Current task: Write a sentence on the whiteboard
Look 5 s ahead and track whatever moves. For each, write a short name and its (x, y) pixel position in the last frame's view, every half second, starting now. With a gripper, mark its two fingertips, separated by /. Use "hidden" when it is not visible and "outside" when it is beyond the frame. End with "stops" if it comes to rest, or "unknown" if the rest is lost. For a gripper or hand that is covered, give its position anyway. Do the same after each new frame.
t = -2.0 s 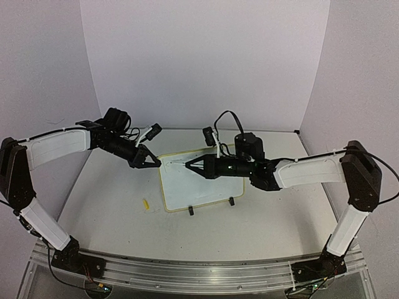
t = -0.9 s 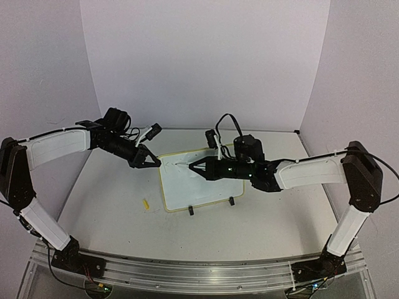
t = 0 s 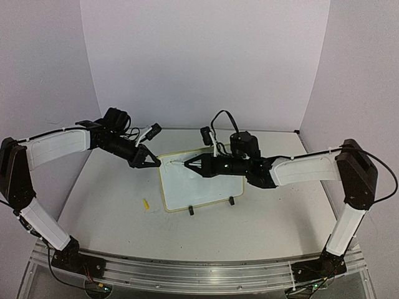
white marker pen: (186, 163) (188, 171) (194, 166) (196, 164) (197, 165) (196, 166) (195, 167) (194, 168) (195, 171) (199, 169) (199, 165)
right gripper: (184, 163)/(184, 166) (186, 170)/(186, 173) (192, 166)/(192, 169) (194, 163)/(194, 166) (195, 164)/(195, 167) (194, 165)/(194, 168) (193, 166)/(193, 169) (192, 168)/(192, 171) (194, 170)/(194, 173) (197, 167)/(197, 170) (198, 164)/(198, 168)

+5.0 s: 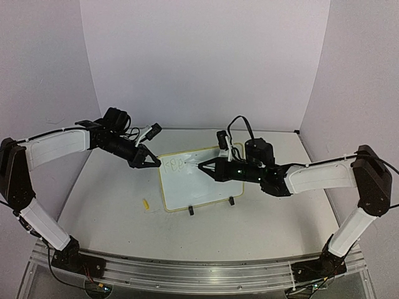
white marker pen: (199, 165) (198, 162) (201, 172) (200, 169) (199, 162) (198, 162) (204, 161) (200, 167) (200, 166) (212, 163) (220, 160)
right gripper: (198, 164)/(198, 168) (196, 161)/(196, 164) (199, 171)/(199, 174) (198, 168)/(198, 171) (197, 160)/(197, 164) (196, 160)/(196, 164) (202, 160)/(202, 163) (199, 167)/(199, 170) (199, 165)/(199, 168) (210, 161)/(210, 165) (218, 159)/(218, 162)

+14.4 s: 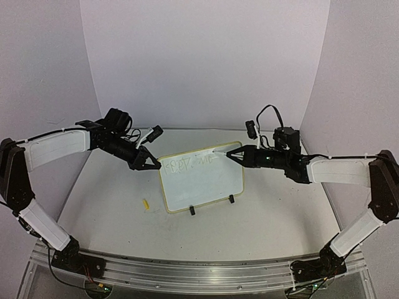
white marker pen: (228, 154) (229, 155) (231, 156) (232, 157) (235, 152) (236, 157) (235, 157) (235, 158) (237, 158) (236, 154) (235, 152)
right gripper: (226, 153)/(226, 156) (228, 154)/(228, 157) (229, 155)/(229, 158) (230, 156)/(230, 159) (234, 151)/(234, 154) (235, 156)/(235, 159) (234, 156)/(234, 159) (233, 156)/(233, 159) (236, 156)/(235, 159) (235, 152)/(234, 155) (233, 150)/(233, 154)

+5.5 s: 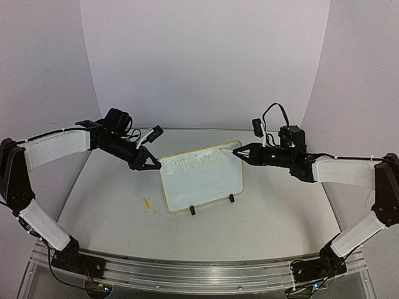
white marker pen: (234, 151) (238, 152) (238, 156) (238, 160) (238, 161) (239, 156) (241, 158) (244, 160) (248, 154) (248, 154) (246, 157)
right gripper: (233, 150)/(233, 153) (237, 151)/(237, 154) (236, 154)/(236, 157) (236, 159)/(236, 162) (236, 159)/(236, 162) (237, 154)/(237, 157) (240, 156)/(239, 159) (243, 159)/(242, 162) (248, 152)/(247, 155) (246, 153)/(246, 156) (244, 156)/(244, 159)

